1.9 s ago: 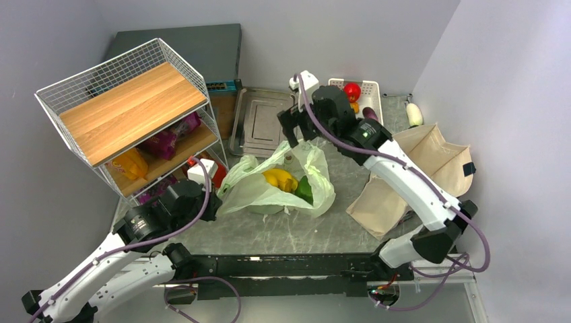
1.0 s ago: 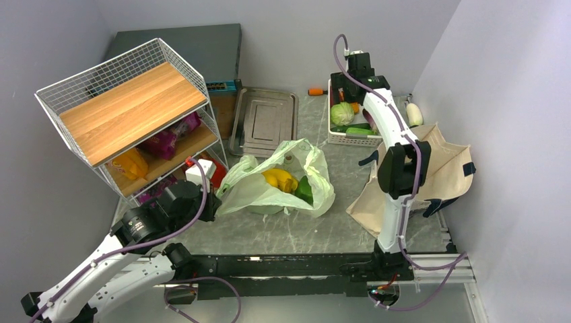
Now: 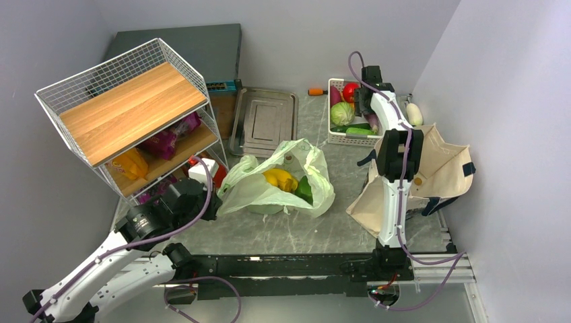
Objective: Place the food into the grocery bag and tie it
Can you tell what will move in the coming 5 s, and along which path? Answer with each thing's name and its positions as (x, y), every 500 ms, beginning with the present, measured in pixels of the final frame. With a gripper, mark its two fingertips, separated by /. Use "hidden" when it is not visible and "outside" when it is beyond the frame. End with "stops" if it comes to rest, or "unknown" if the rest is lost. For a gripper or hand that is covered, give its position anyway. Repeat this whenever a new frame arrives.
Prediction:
purple eggplant: (372, 120) (372, 120) (372, 120) (372, 120) (368, 113) (357, 99) (341, 82) (312, 88) (278, 128) (266, 152) (273, 161)
robot's left gripper: (221, 201)/(221, 201) (221, 201)/(221, 201) (221, 201)/(221, 201) (221, 201)/(221, 201) (221, 201)/(221, 201) (221, 201)/(221, 201) (221, 201)/(221, 201) (220, 200)/(220, 200) (221, 201)/(221, 201) (220, 200)/(220, 200) (218, 183)/(218, 183)
robot's right gripper: (362, 116)/(378, 115) (364, 120)/(378, 118) (367, 122)/(377, 120) (369, 121)/(376, 120) (361, 110)/(368, 109) (358, 99)/(365, 99) (339, 84)/(347, 83) (314, 92)/(320, 87) (281, 135)/(285, 127) (269, 161)/(273, 153) (278, 170)/(281, 163)

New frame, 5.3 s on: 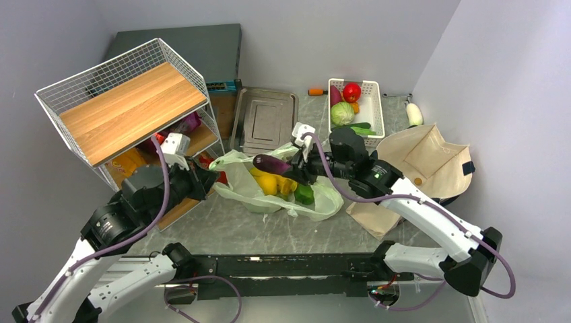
light green plastic grocery bag: (277, 183) (278, 183) (278, 182) (278, 182) (278, 182) (279, 176) (281, 170) (281, 175) (281, 181) (278, 186) (275, 191)
purple eggplant: (278, 168) (290, 195) (293, 203) (293, 203) (293, 204) hidden hidden hidden hidden hidden hidden
robot's left gripper: (218, 172)/(218, 172) (222, 166)/(222, 166) (224, 164)/(224, 164) (229, 163)/(229, 163) (230, 163)/(230, 163) (231, 166)/(231, 166) (234, 167)/(234, 167) (239, 166)/(239, 166) (237, 168)/(237, 168) (236, 168)/(237, 168) (235, 174)/(238, 175)
robot's right gripper: (282, 172)/(286, 164) (279, 182)/(288, 161) (292, 155)/(313, 137) (318, 178)/(334, 167) (312, 202)/(321, 193) (316, 175)/(316, 175) (325, 139)/(325, 139) (309, 143)/(311, 141) (290, 159)/(291, 159) (277, 187)/(277, 187) (266, 187)/(265, 187)

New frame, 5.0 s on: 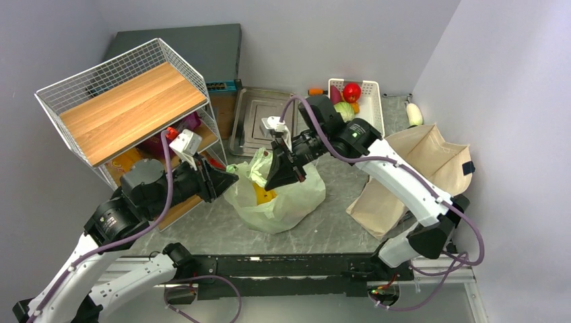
robot's left gripper: (235, 174)/(238, 175) (243, 169)/(246, 171) (251, 171)/(254, 173) (251, 174)/(260, 181) (233, 172)/(251, 181) (199, 166)/(221, 177) (205, 177)/(223, 193) (221, 168)/(234, 188) (231, 167)/(242, 188) (237, 167)/(247, 188) (238, 172)/(246, 191)
robot's right gripper: (265, 188)/(265, 188) (264, 197)/(264, 197) (256, 198)/(256, 198) (249, 192)/(249, 192) stops

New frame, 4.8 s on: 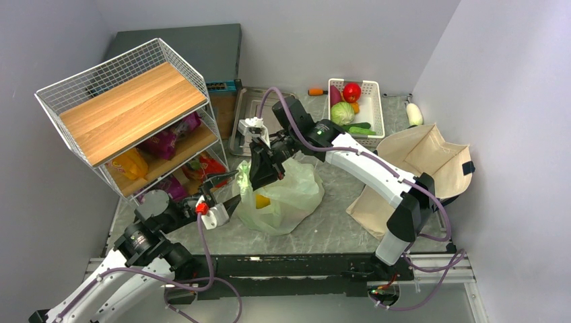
robot's left gripper: (239, 171)/(248, 190) (238, 177)/(244, 193) (244, 177)/(249, 190) (246, 174)/(251, 189) (255, 185)/(255, 185) (257, 181)/(257, 181) (255, 171)/(258, 187) (259, 168)/(263, 185) (259, 168)/(264, 189) (262, 173)/(264, 184) (263, 180)/(263, 180)
robot's right gripper: (246, 191)/(246, 191) (250, 192)/(250, 192) (251, 195)/(251, 195) (249, 196)/(249, 196) (249, 196)/(249, 196) (254, 191)/(254, 190) (256, 191)/(256, 191) (261, 194)/(261, 194) (262, 197)/(262, 197) (258, 194)/(258, 194) (265, 193)/(257, 189)

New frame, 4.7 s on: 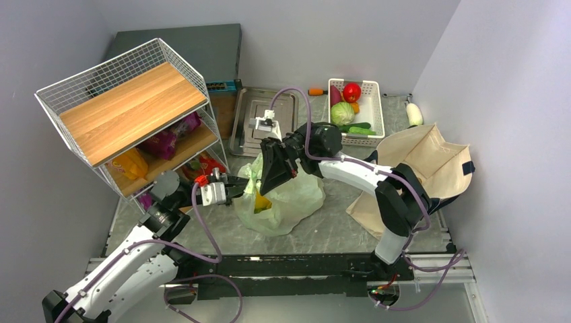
light green plastic grocery bag: (278, 195) (278, 195) (278, 195) (278, 195) (278, 195) (278, 195) (278, 195) (279, 197) (279, 199) (275, 205) (269, 211)
robot's right gripper: (259, 193)/(259, 193) (273, 185)/(259, 178) (282, 115)/(280, 109) (297, 144)/(299, 141) (279, 173)/(279, 173) (268, 188)/(268, 188) (261, 199)/(261, 198) (255, 201)/(255, 200) (262, 212)/(261, 211) (250, 210)/(247, 206) (240, 216)/(236, 203)

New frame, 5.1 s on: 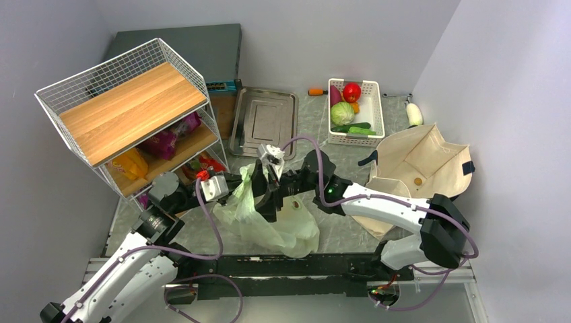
robot's left gripper: (256, 178)/(256, 178) (257, 178)/(257, 178) (256, 177)/(256, 177) (257, 174)/(257, 174) (255, 167)/(255, 167) (253, 169)/(253, 169) (243, 176)/(243, 176) (239, 179)/(239, 179) (239, 181)/(239, 181) (239, 180)/(239, 180) (244, 167)/(244, 167)
robot's right gripper: (240, 220)/(234, 201) (232, 208)/(233, 198) (234, 207)/(239, 191) (230, 210)/(234, 191) (226, 198)/(228, 189) (238, 194)/(238, 194) (252, 198)/(252, 197) (253, 195)/(253, 195) (264, 177)/(264, 177) (271, 193)/(290, 177) (277, 197)/(285, 183)

